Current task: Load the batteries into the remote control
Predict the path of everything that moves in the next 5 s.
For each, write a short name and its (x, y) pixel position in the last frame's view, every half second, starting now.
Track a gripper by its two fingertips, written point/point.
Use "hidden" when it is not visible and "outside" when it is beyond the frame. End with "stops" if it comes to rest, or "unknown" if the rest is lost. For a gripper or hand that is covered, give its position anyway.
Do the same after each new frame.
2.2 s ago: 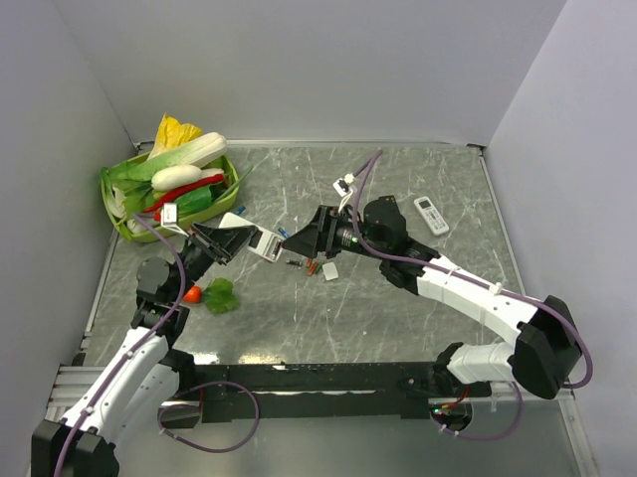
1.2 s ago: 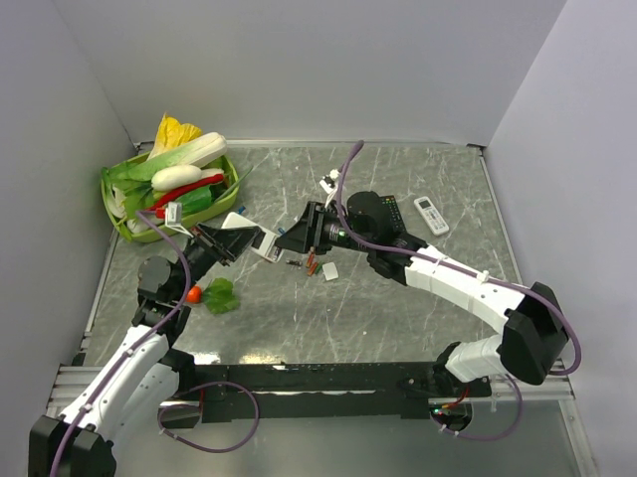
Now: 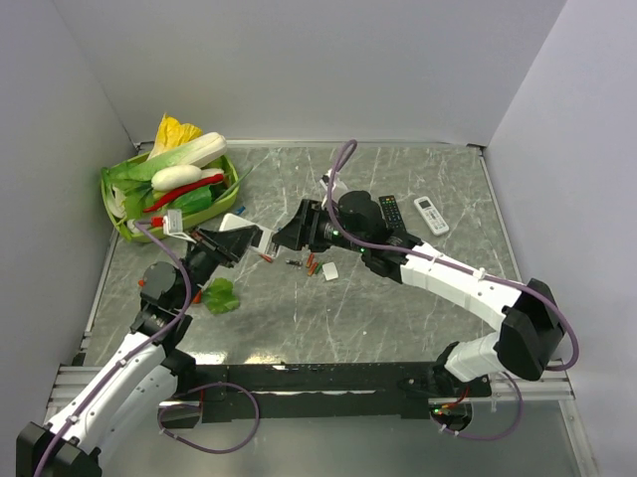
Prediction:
white remote with open battery compartment: (249, 236) (248, 251) (244, 268) (242, 279) (241, 283) (240, 283) (244, 274) (248, 263) (252, 254) (256, 244) (253, 242)
black battery: (271, 246) (270, 261) (265, 277) (261, 289) (259, 293) (259, 293) (263, 284) (268, 272) (273, 262) (278, 252) (275, 250)
black battery: (294, 263) (294, 263) (294, 263) (294, 263) (294, 263) (294, 263) hidden hidden hidden (284, 239) (279, 241)
robot's left gripper: (253, 226)/(256, 226) (249, 240)/(251, 239) (244, 260)/(246, 259) (241, 274)/(244, 272) (241, 275)/(243, 273) (241, 275)/(243, 273) (242, 271)/(245, 269) (248, 256)/(251, 254) (257, 239)/(257, 237) (257, 234)/(257, 233) (255, 231)/(254, 230)
robot's right gripper: (273, 237)/(288, 237) (299, 220)/(325, 213) (305, 254)/(321, 243) (285, 264)/(291, 254) (286, 265)/(290, 256) (287, 264)/(289, 259) (289, 263)/(289, 263) (297, 221)/(297, 221) (295, 230)/(295, 230) (284, 224)/(284, 224) (276, 230)/(276, 230)

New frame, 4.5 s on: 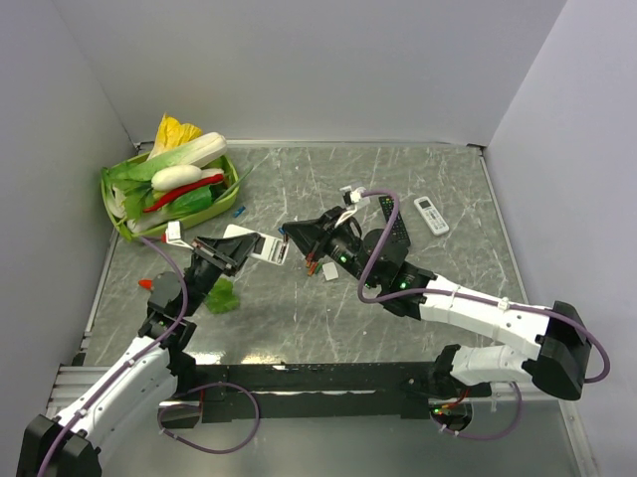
black battery: (285, 238) (279, 241) (274, 244) hidden hidden hidden (279, 250) (282, 252) stops
robot's right gripper: (285, 224)/(285, 224) (276, 230)/(276, 230) (271, 233)/(271, 233) (271, 235)/(272, 234) (270, 235)/(276, 232) (269, 236)/(278, 230) (267, 231)/(283, 220) (282, 229)/(290, 222) (277, 234)/(280, 230) (278, 241)/(281, 238) (279, 239)/(279, 239)

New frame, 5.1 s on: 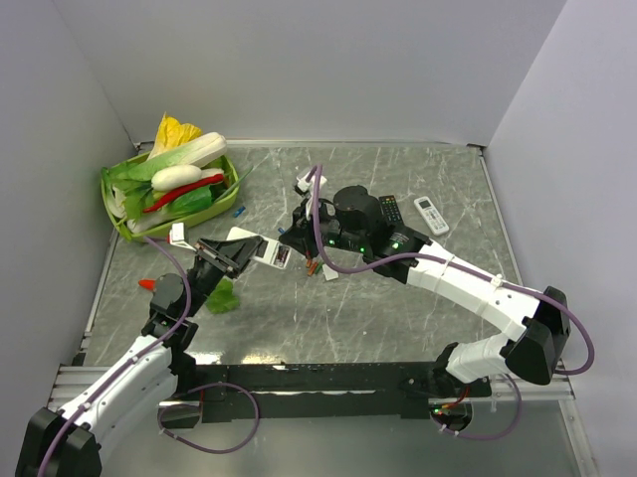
white remote with open battery compartment: (259, 248) (256, 248) (255, 250) (257, 252) (258, 252) (259, 253) (260, 257) (255, 263) (243, 267) (237, 268) (237, 269)
black battery: (280, 257) (278, 257) (277, 258) (279, 261) (280, 262) (282, 263) (282, 267) (275, 274) (263, 277) (257, 278) (257, 279)
black battery: (285, 255) (283, 255) (282, 256) (283, 259) (293, 279) (313, 314) (343, 324) stops
robot's left gripper: (260, 238)/(259, 236) (258, 238)/(258, 236) (256, 239)/(256, 238) (258, 242)/(258, 241) (259, 243)/(260, 242) (261, 242)/(261, 241) (260, 246)/(262, 245) (258, 255)/(260, 254) (241, 258)/(244, 257) (237, 261)/(240, 259) (237, 262)/(240, 260)
robot's right gripper: (279, 239)/(279, 239) (279, 239)/(279, 239) (279, 241)/(279, 241) (278, 245)/(278, 245) (279, 247)/(282, 244) (279, 247)/(283, 243) (310, 249)/(325, 241) (339, 307)/(353, 293) (335, 325)/(340, 315) (339, 331)/(342, 324) (341, 327)/(341, 327)

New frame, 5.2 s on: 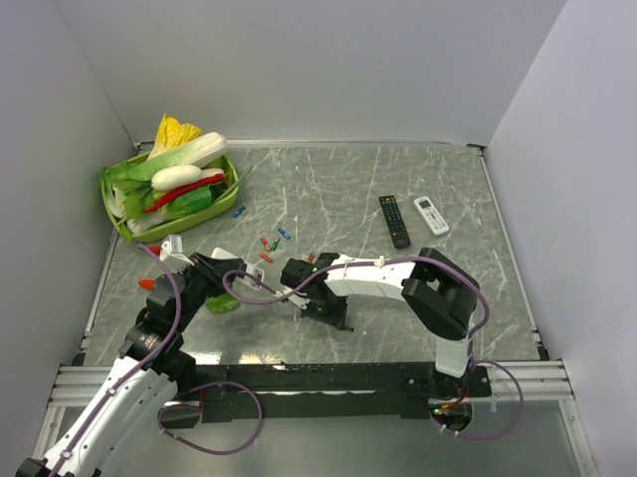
white remote with open battery compartment: (237, 269) (243, 262) (251, 256) (251, 248) (250, 246) (249, 246) (250, 247) (250, 248) (251, 249) stops
black battery: (257, 279) (264, 271) (273, 264) (274, 256) (273, 254) (272, 254) (272, 255) hidden hidden hidden (275, 261)
black battery: (346, 328) (323, 288) (298, 256) (283, 250) (278, 253) (276, 254) (276, 256) hidden hidden hidden (279, 262)
robot's left gripper: (237, 261)/(240, 259) (242, 254)/(244, 252) (253, 246)/(254, 245) (252, 237)/(252, 236) (252, 235)/(252, 234) (252, 236)/(251, 235) (252, 236)/(251, 235) (252, 238)/(251, 237) (252, 238)/(251, 237) (255, 240)/(254, 239) (257, 240)/(256, 240)
robot's right gripper: (340, 326)/(340, 325) (321, 275)/(321, 275) (292, 243)/(293, 243) (281, 233)/(281, 233) (274, 237)/(274, 237) (270, 242)/(271, 242) (268, 245)/(274, 243) (267, 247)/(276, 243) (267, 243)/(284, 234) (272, 233)/(292, 221) (273, 247)/(286, 242)

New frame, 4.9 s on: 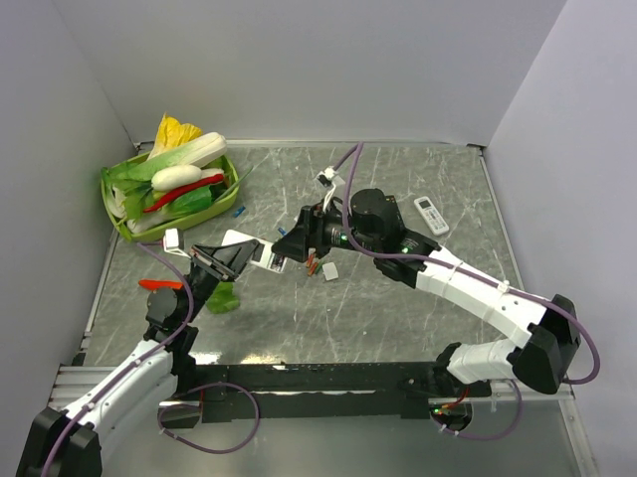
white remote with open battery compartment: (254, 251) (254, 251) (255, 251) (255, 249) (255, 244) (254, 241) (253, 238) (258, 243) stops
robot's left gripper: (257, 240)/(256, 239) (257, 241)/(257, 240) (258, 240)/(257, 239) (258, 238)/(257, 238) (259, 233)/(258, 232) (260, 225)/(260, 225) (258, 225)/(257, 224) (260, 231)/(260, 230) stops
robot's right gripper: (272, 246)/(287, 239) (274, 245)/(283, 243) (276, 245)/(281, 244) (276, 245)/(280, 245) (277, 241)/(280, 241) (278, 237)/(281, 236) (276, 236)/(281, 233) (277, 239)/(288, 231) (285, 235)/(296, 226) (283, 253)/(290, 248) (280, 248)/(284, 245)

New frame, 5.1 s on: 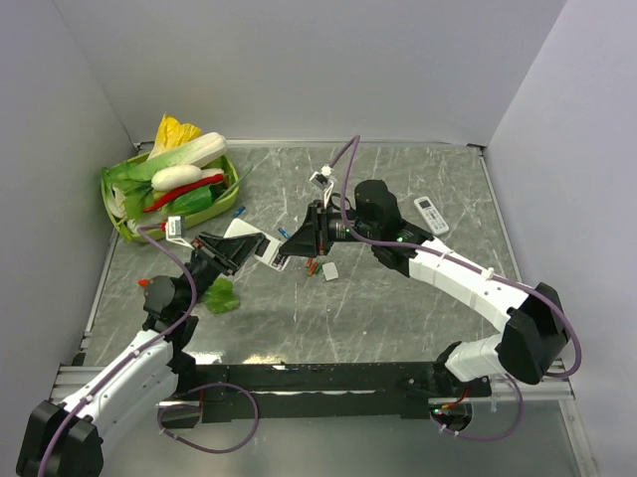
white remote with open battery compartment: (257, 244) (257, 244) (251, 256) (247, 266) stops
black battery: (278, 258) (278, 258) (270, 267) (266, 276) (263, 282) stops
black battery: (282, 260) (282, 260) (274, 269) (270, 278) (267, 284) stops
white battery cover: (330, 271) (330, 271) (330, 271) hidden hidden hidden (331, 272) (333, 289) (331, 299) (325, 301) hidden
robot's left gripper: (262, 233)/(262, 233) (262, 233)/(262, 233) (251, 242)/(253, 241) (248, 259)/(250, 256) (245, 264)/(248, 262) stops
robot's right gripper: (280, 249)/(282, 247) (281, 250)/(282, 248) (293, 250)/(307, 238) (327, 272)/(336, 245) (334, 284)/(333, 256) (332, 283)/(330, 258) (332, 278)/(331, 263) (332, 299)/(336, 285) (322, 306)/(335, 292) stops

